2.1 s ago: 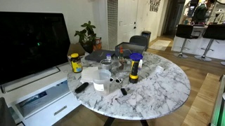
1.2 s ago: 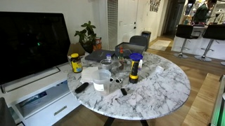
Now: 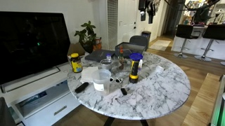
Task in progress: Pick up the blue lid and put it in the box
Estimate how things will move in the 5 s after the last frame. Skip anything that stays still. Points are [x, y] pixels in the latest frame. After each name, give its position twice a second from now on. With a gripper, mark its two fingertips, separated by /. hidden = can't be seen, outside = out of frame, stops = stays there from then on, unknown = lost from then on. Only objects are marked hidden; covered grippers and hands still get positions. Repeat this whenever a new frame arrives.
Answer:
blue round lid: [136, 56] [136, 56] [136, 56] [136, 56] [136, 56] [136, 56] [136, 56] [136, 56] [136, 56] [137, 55] [138, 52]
gripper: [150, 24]/[144, 21] [150, 27]/[141, 25] [145, 39]/[131, 40] [143, 47]/[129, 49] [140, 49]/[126, 50] [138, 55]/[125, 57] [138, 56]/[124, 58] [136, 56]/[126, 58] [135, 56]/[128, 57] [132, 56]/[130, 56] [132, 53]/[132, 53]

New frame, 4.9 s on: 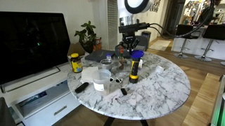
blue round lid: [137, 54] [141, 46] [145, 38] [145, 36] [146, 33] [142, 33] [134, 39] [133, 45] [134, 49] hidden hidden
gripper: [131, 54]/[131, 55] [138, 45]/[138, 45] [141, 38]/[141, 38] [140, 39]/[140, 39] [142, 34]/[142, 34] [138, 33]/[138, 33] [131, 38]/[131, 38] [130, 46]/[130, 46] [132, 49]/[132, 49] [133, 49]/[133, 49] [134, 50]/[134, 50]

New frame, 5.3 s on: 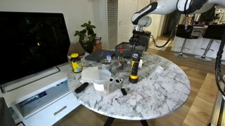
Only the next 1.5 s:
gripper: [134, 50]/[133, 50] [136, 42]/[130, 41] [139, 35]/[132, 36] [139, 34]/[133, 36]

